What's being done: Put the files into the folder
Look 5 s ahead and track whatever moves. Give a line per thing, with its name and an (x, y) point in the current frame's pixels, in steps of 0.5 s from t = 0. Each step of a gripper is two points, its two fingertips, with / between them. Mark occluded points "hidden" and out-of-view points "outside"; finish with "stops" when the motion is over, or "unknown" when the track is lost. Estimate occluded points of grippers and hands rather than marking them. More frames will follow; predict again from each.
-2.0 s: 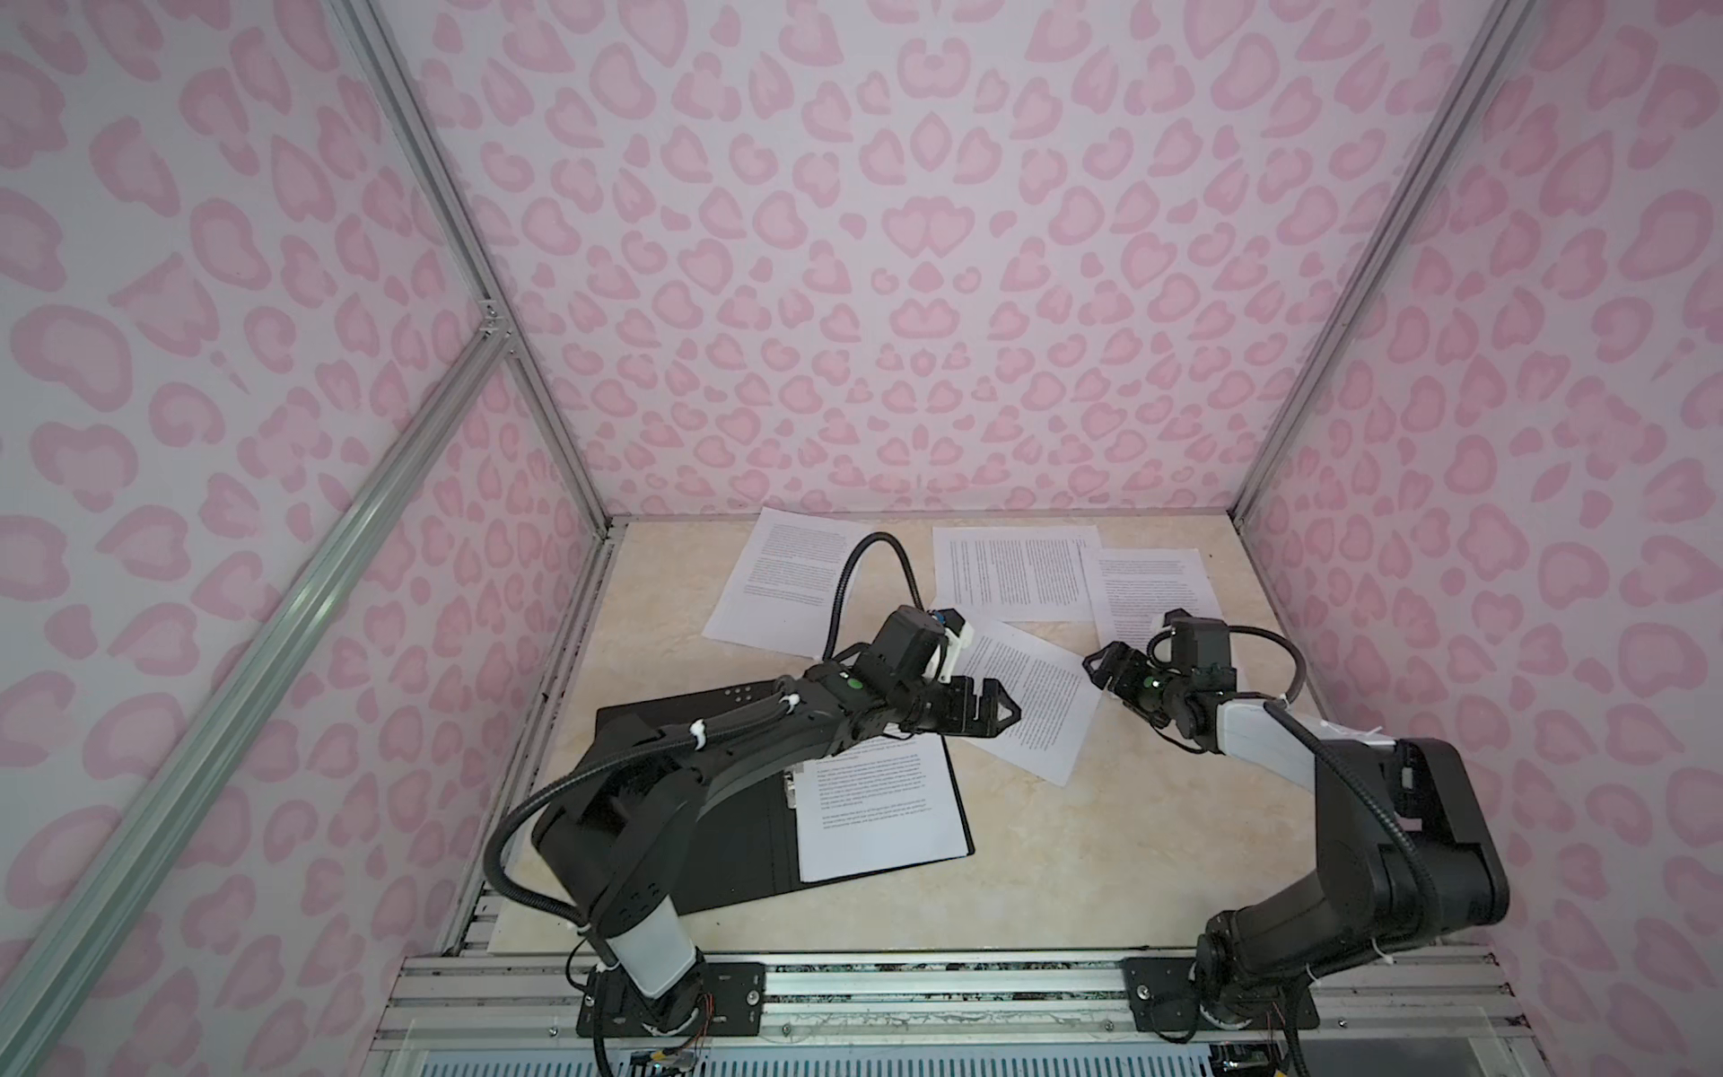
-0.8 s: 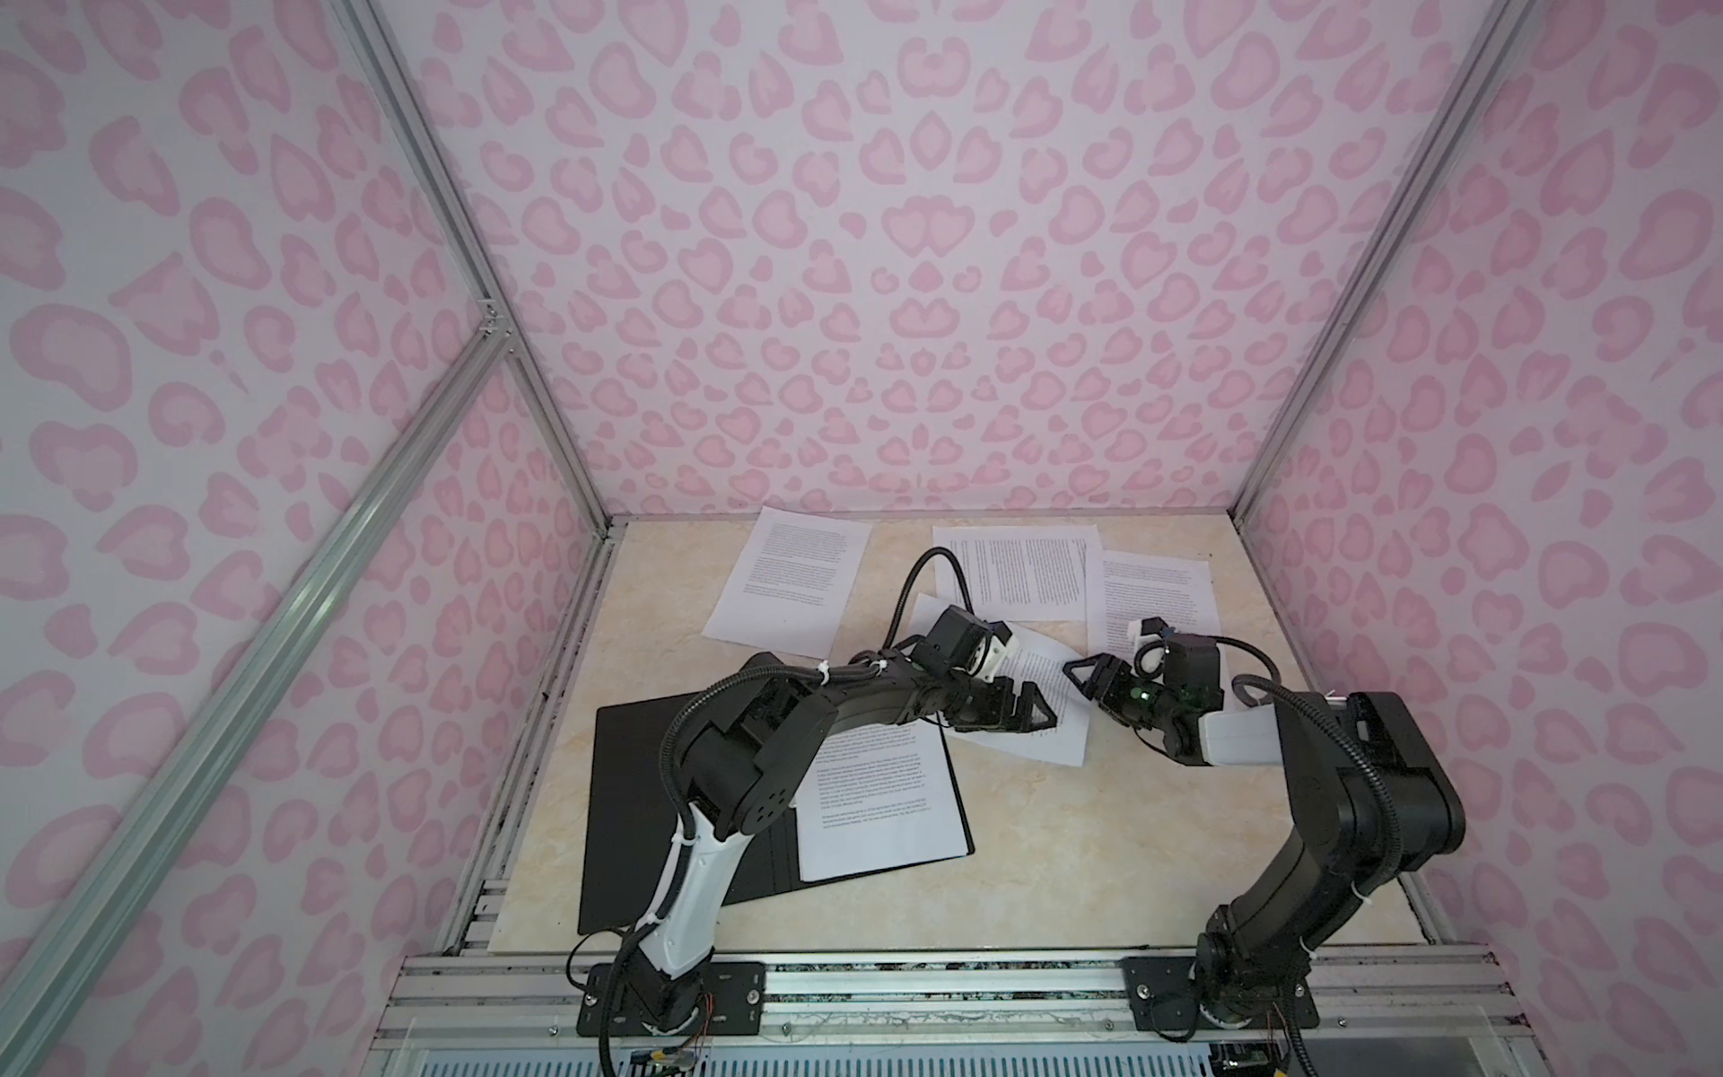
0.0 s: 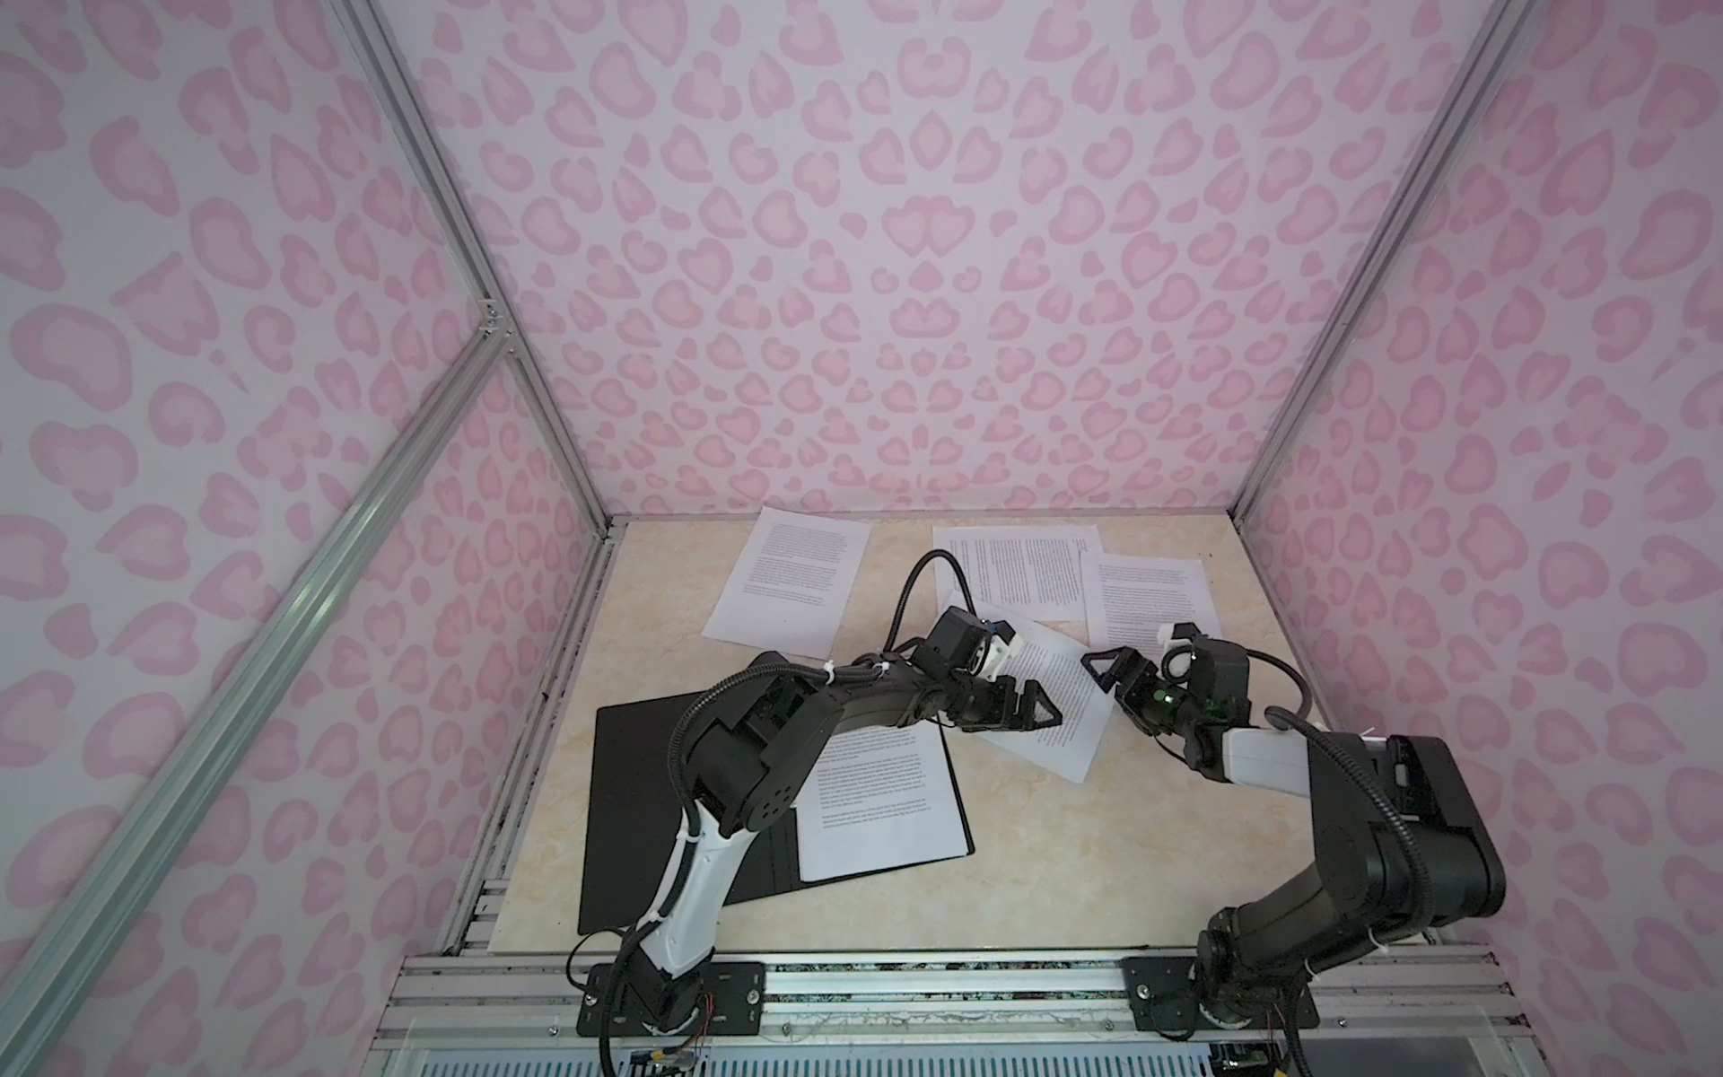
white printed paper sheet: (1028, 689) (1033, 689) (1037, 689) (1039, 688) (1039, 690) (1041, 695) (1043, 688) (1047, 668) (1054, 600) (1031, 561) (997, 618)
robot's left gripper: (1014, 725)/(1060, 723) (1017, 726)/(1063, 724) (1019, 726)/(1064, 724) (1022, 725)/(1066, 723) (1024, 725)/(1067, 723) (1024, 725)/(1067, 723) (1023, 726)/(1066, 724) (1039, 662)/(1085, 673) (969, 604)/(1025, 645) (924, 557)/(971, 630) (888, 523)/(931, 602)
robot's right gripper: (1084, 659)/(1111, 689) (1088, 668)/(1125, 700) (1084, 651)/(1119, 678) (1088, 653)/(1112, 680) (1085, 664)/(1117, 690) (1089, 679)/(1120, 691) (1109, 682)/(1111, 683) (1116, 662)/(1119, 663) (1103, 587)/(1106, 587) (1023, 553)/(1025, 552) (999, 591)/(1001, 590)

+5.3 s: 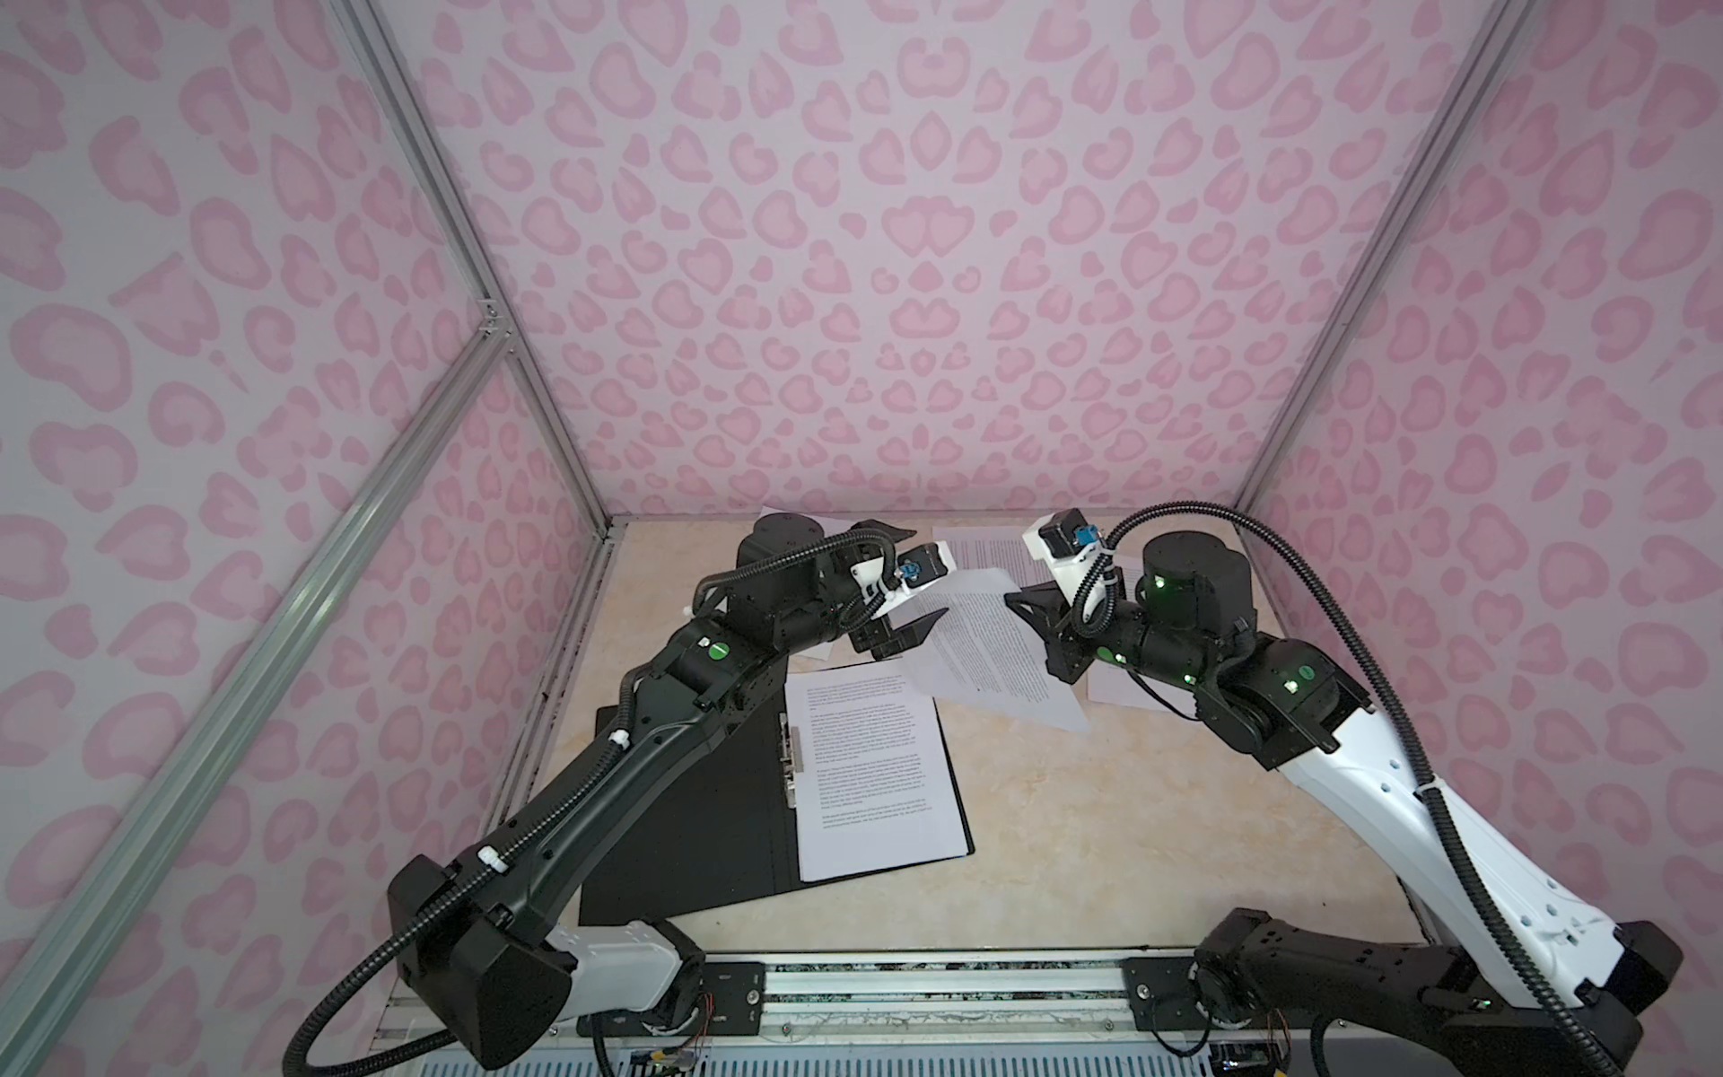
white printed paper sheet: (985, 649) (983, 665) (969, 641) (962, 641) (845, 722) (802, 739) stops
robot's left gripper: (914, 534)/(944, 607) (937, 559)/(952, 604) (962, 603)/(962, 606) (939, 595)/(941, 596) (760, 686)/(762, 685) (707, 706)/(709, 705) (699, 718)/(701, 717) stops
robot's right gripper: (1005, 599)/(1007, 596) (1001, 608)/(1004, 605) (1002, 607)/(1004, 604) (1030, 578)/(1096, 546) (949, 593)/(999, 579) (875, 661)/(919, 651) (868, 713)/(910, 700) (844, 729)/(880, 717) (838, 733)/(874, 718) (834, 737)/(870, 722) (834, 734)/(863, 726)

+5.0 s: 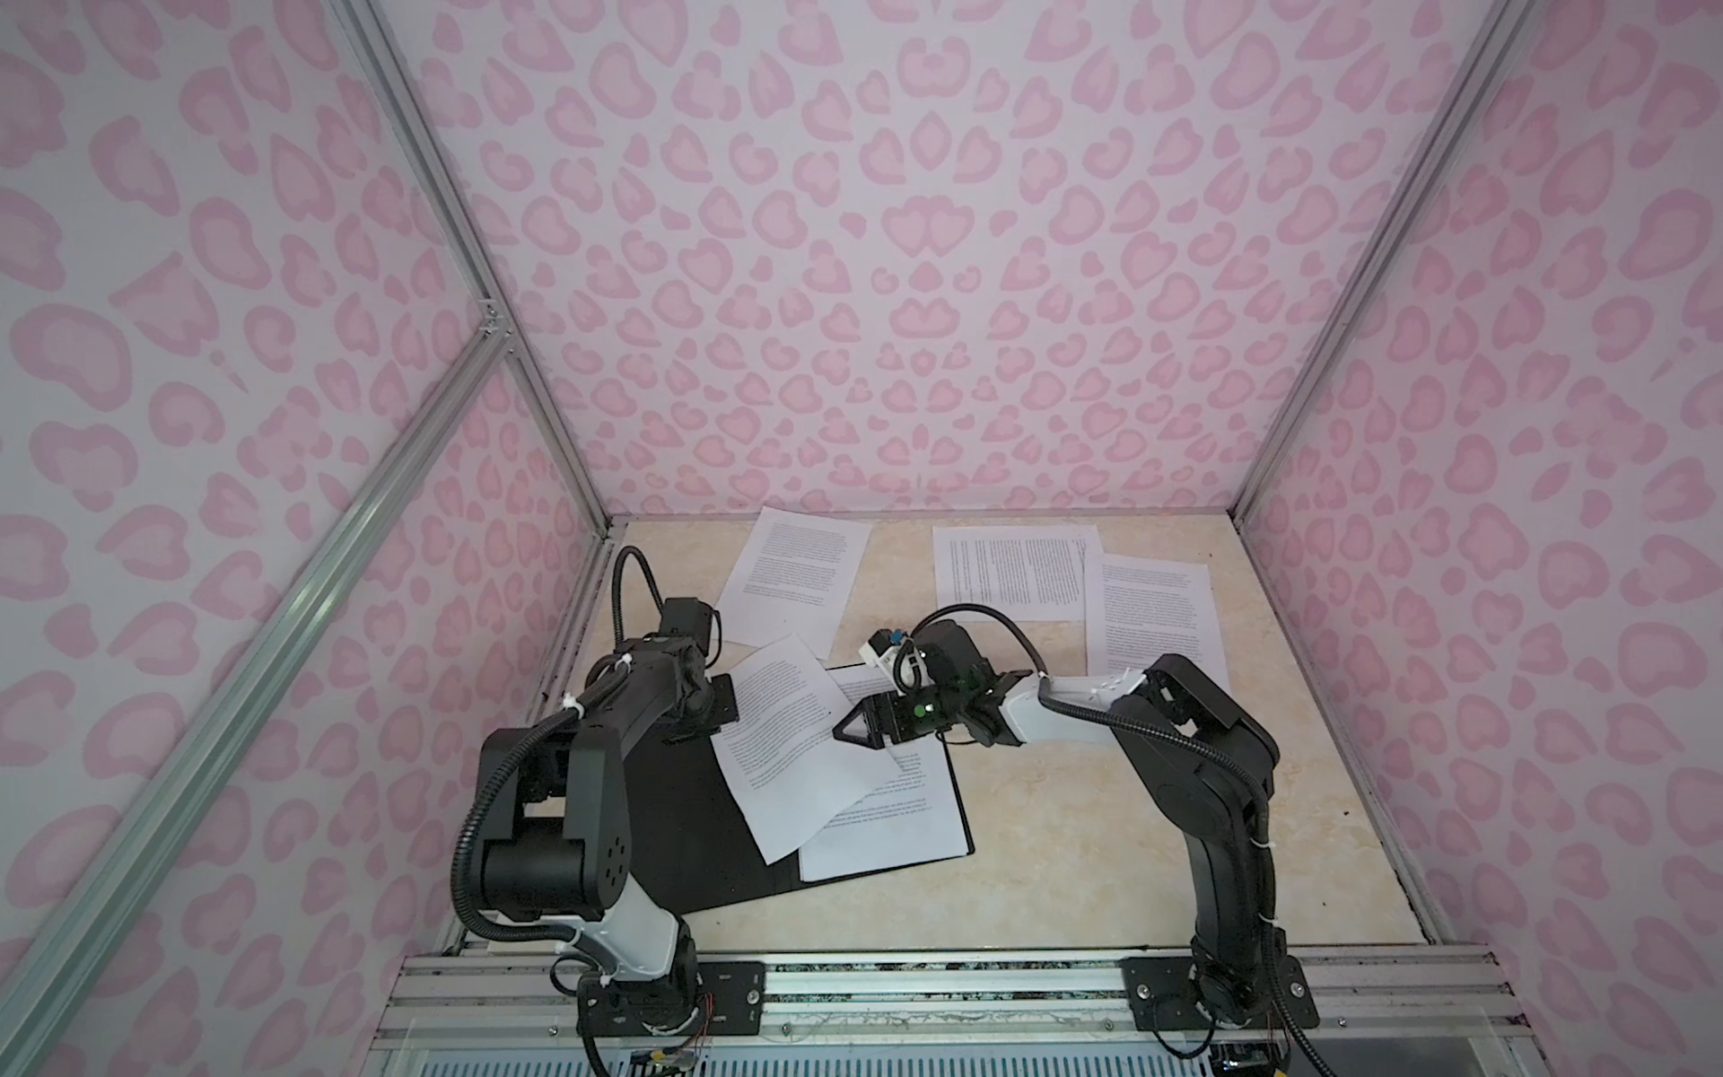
white printed paper sheet: (797, 746) (800, 743) (808, 727) (812, 718) (811, 707) (819, 705) (823, 703) (846, 720) (873, 742) stops
robot's left gripper: (709, 726)/(711, 725) (717, 711)/(720, 710) (736, 682)/(738, 682) (750, 665)/(751, 664) (768, 651)/(769, 651) (771, 650)/(773, 650) (760, 651)/(769, 649) (743, 644)/(796, 632) (730, 723)/(790, 717) (720, 729)/(783, 722) (717, 729)/(781, 722)
robot's right gripper: (834, 734)/(863, 726) (831, 724)/(854, 717) (841, 719)/(857, 716) (848, 718)/(864, 716) (846, 716)/(861, 714) (844, 711)/(855, 709) (862, 709)/(864, 709) (945, 729)/(946, 729) (934, 751)/(935, 751) (931, 763)/(932, 763) (918, 768)/(919, 768)

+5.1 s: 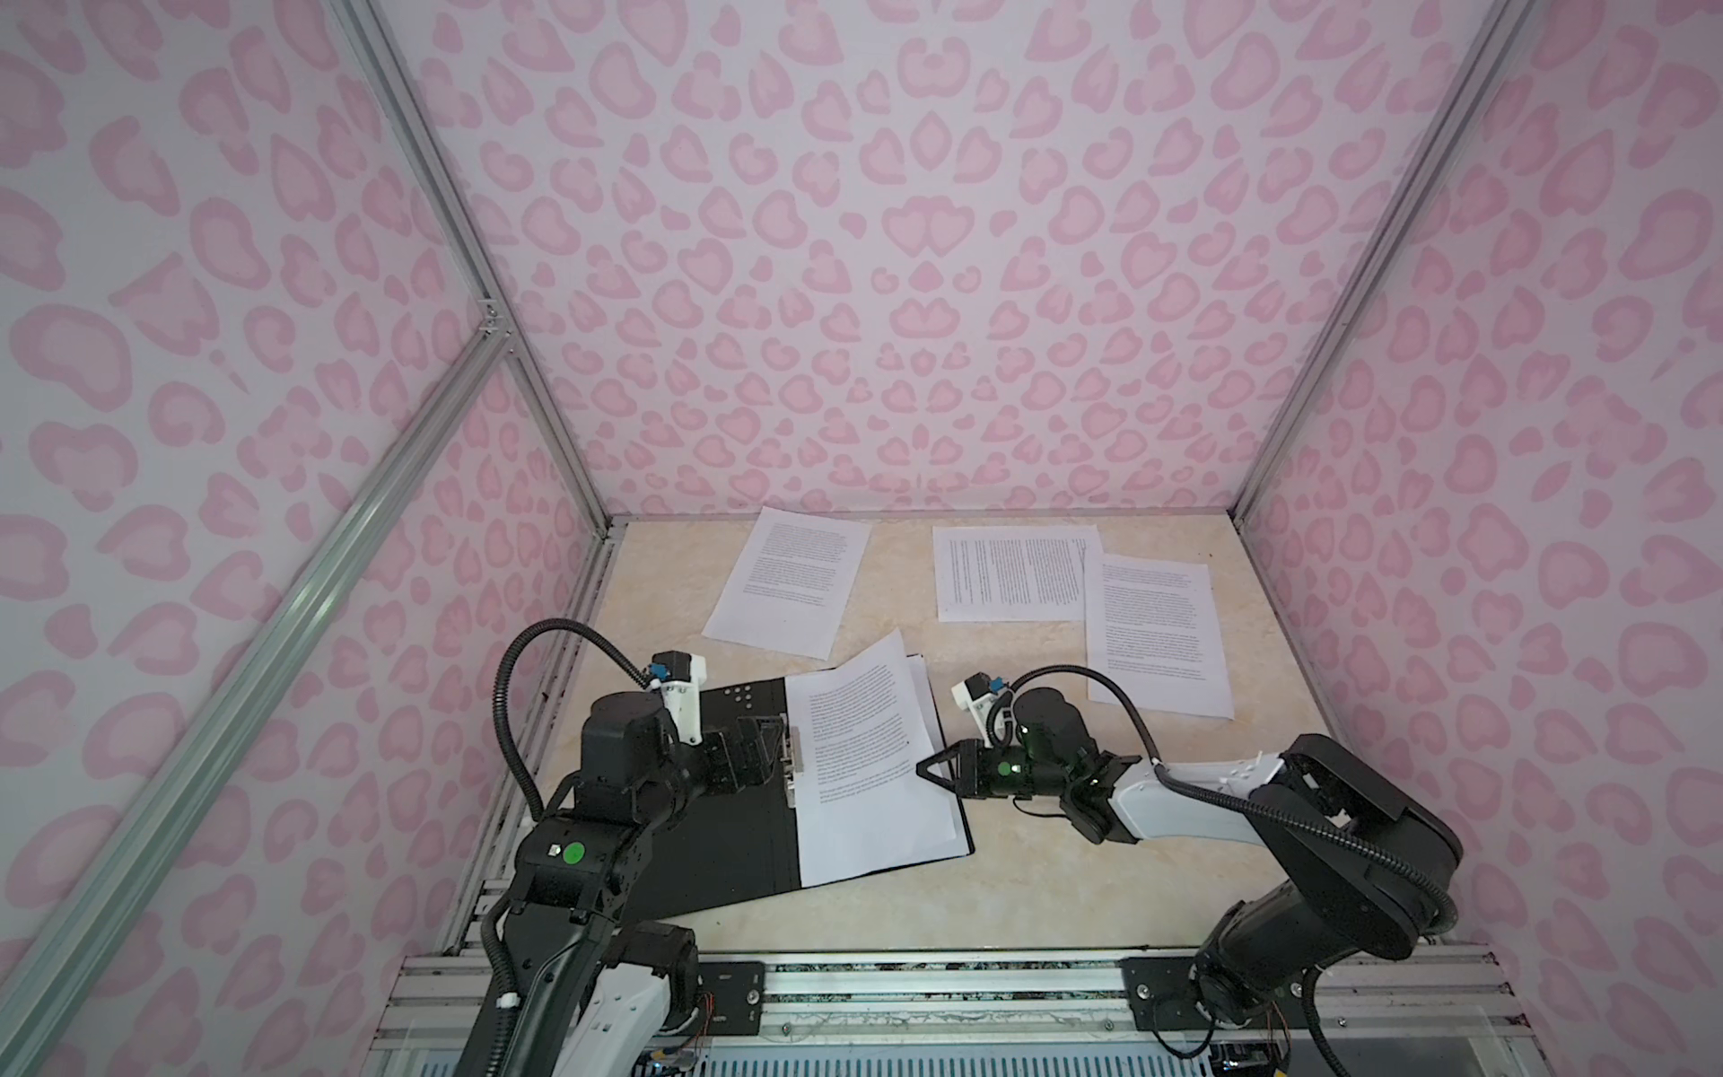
white printed paper sheet: (1155, 630) (1155, 630) (1155, 630) (1155, 630) (1155, 630) (1155, 630) (1152, 628) (1147, 626) (1133, 647) (1117, 681) (1115, 679)
robot's left gripper: (717, 730)/(781, 722) (717, 730)/(781, 722) (716, 729)/(780, 722) (715, 728)/(779, 722) (709, 728)/(773, 718) (818, 730)/(865, 720) (985, 692)/(1031, 692) (1019, 680)/(1064, 679) (1013, 670)/(1060, 667) (1009, 679)/(1055, 679) (1028, 683)/(1069, 685)
robot's right gripper: (917, 768)/(919, 769) (916, 770)/(920, 771) (911, 771)/(926, 772) (905, 767)/(943, 768) (946, 734)/(991, 734) (1083, 669)/(1128, 697) (1134, 659)/(1170, 693) (1126, 620)/(1161, 652) (1098, 648)/(1125, 681) (1097, 677)/(1124, 709) (1109, 690)/(1136, 725)

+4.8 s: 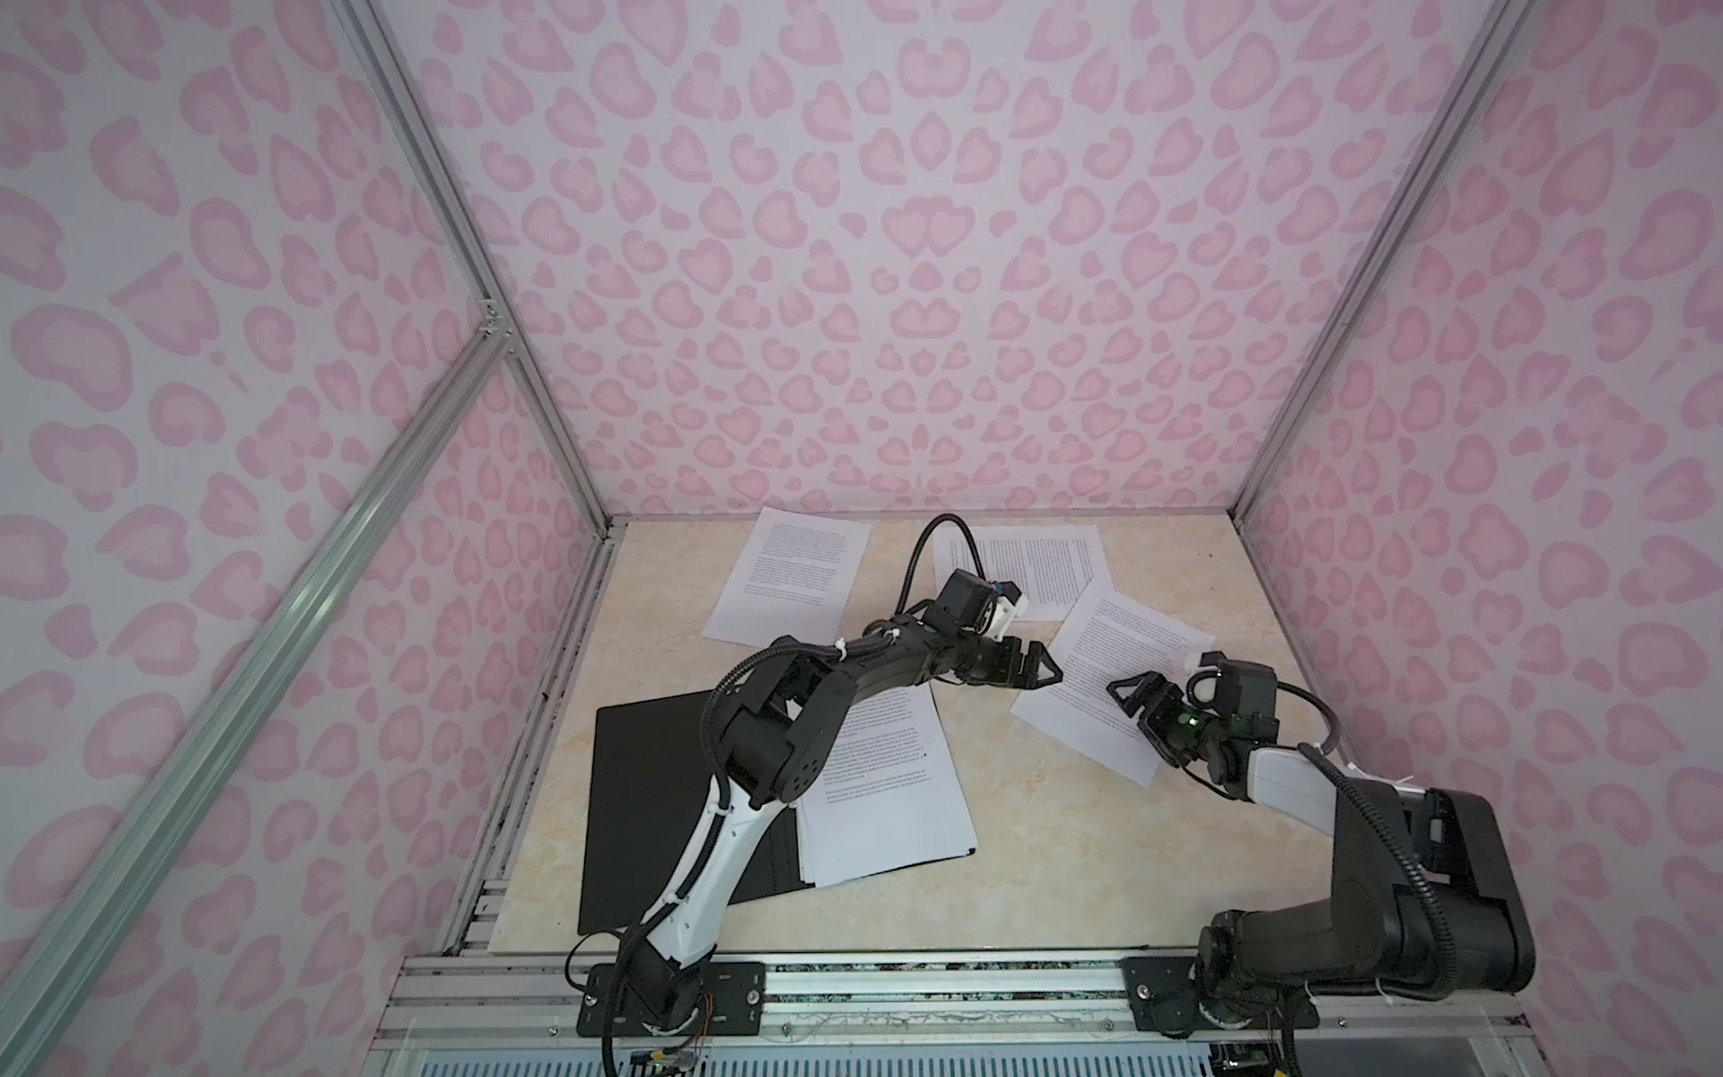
white printed paper sheet: (1117, 681) (1107, 677) (1089, 681) (1074, 678) (1073, 670) (1017, 630) (872, 669) (799, 732) (786, 745) stops
robot's left gripper: (1018, 676)/(1063, 679) (1030, 695)/(1066, 690) (1018, 716)/(1054, 698) (1024, 709)/(1058, 695) (1034, 693)/(1035, 693) (1024, 649)/(1026, 649) (850, 730)/(851, 729) (773, 808)/(774, 806) (762, 833)/(763, 832) stops
robot's right gripper: (1110, 687)/(1138, 722) (1108, 689)/(1135, 723) (1106, 690)/(1130, 723) (1083, 690)/(1107, 721) (1095, 681)/(1122, 720) (1128, 656)/(1157, 695) (1020, 661)/(1055, 680) (912, 722)/(951, 723) (854, 730)/(893, 725) (826, 736)/(859, 730) (817, 740)/(831, 738)

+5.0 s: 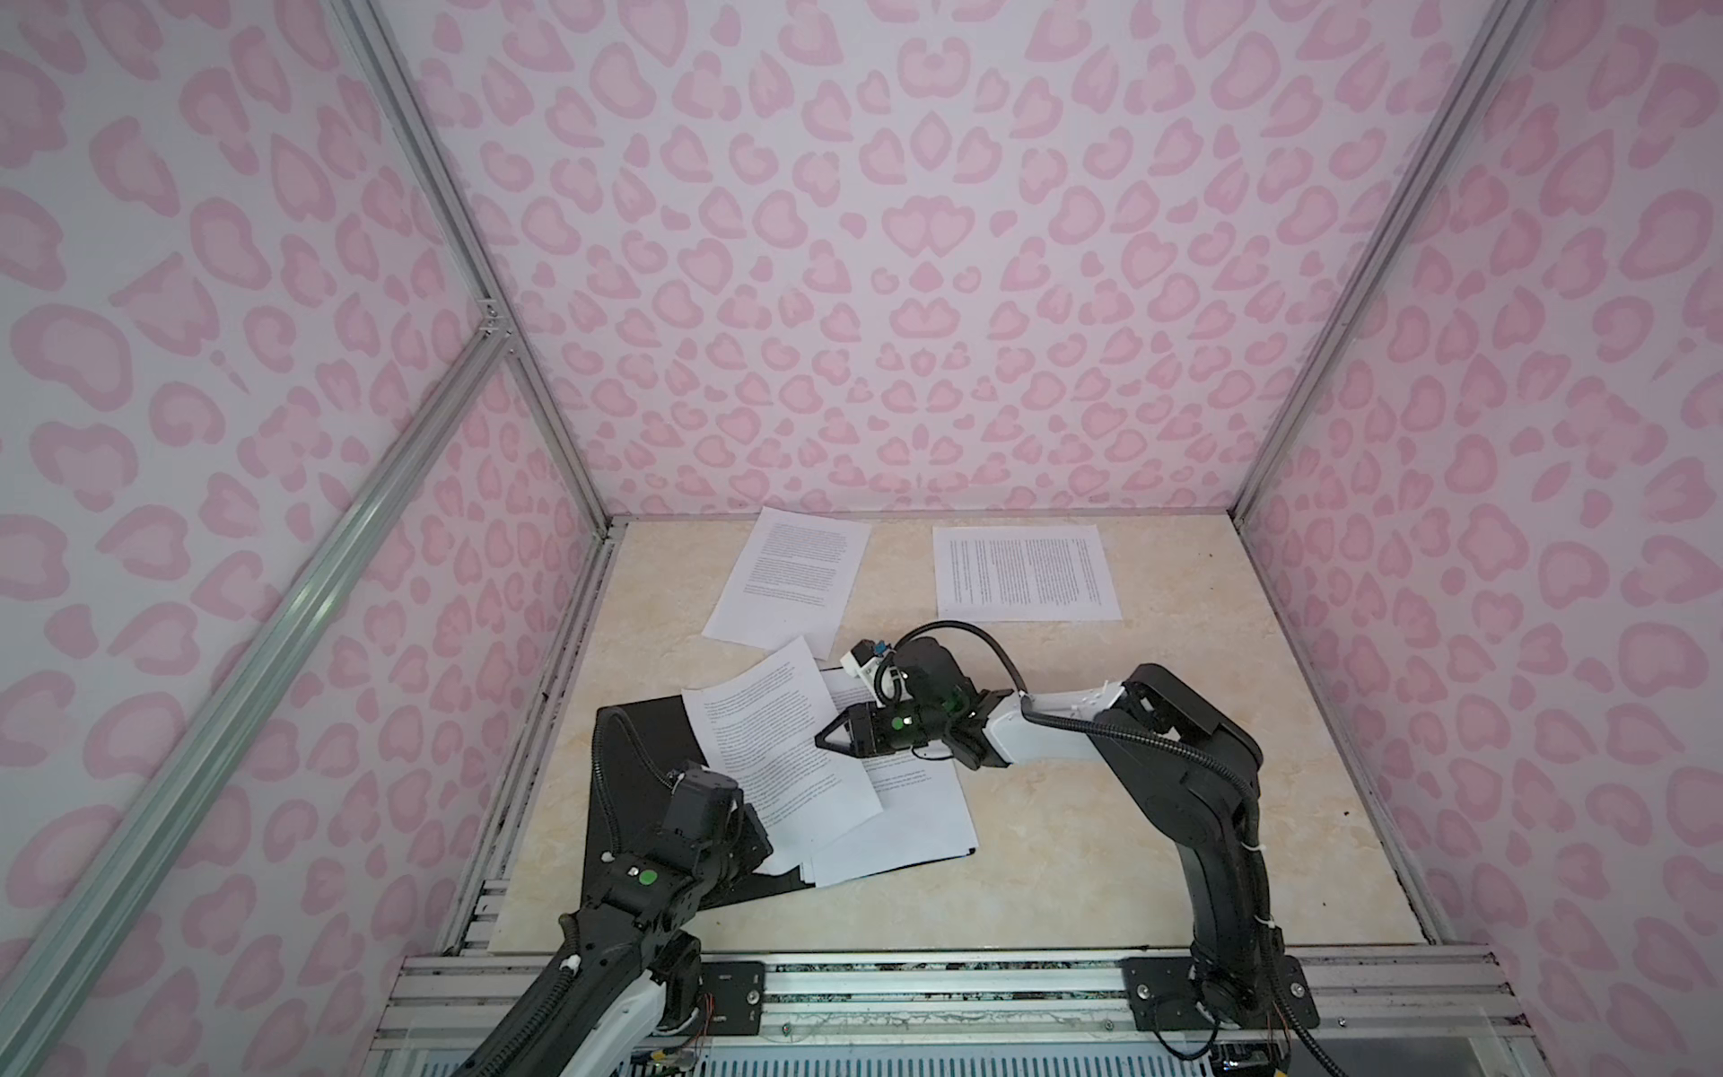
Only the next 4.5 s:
white printed paper sheet: (783, 749) (789, 738) (854, 720) (876, 726) (871, 734) (869, 745) (875, 762) stops
robot's left gripper: (757, 836)/(759, 835) (763, 822)/(777, 812) (783, 738)/(840, 730) (771, 746)/(828, 750) stops
robot's right gripper: (817, 740)/(831, 738) (827, 735)/(828, 735) (908, 736)/(909, 736) (924, 737)/(925, 737) (911, 740)/(913, 739) (908, 748)/(909, 748) (933, 759)/(963, 757) (928, 793)/(959, 791) stops

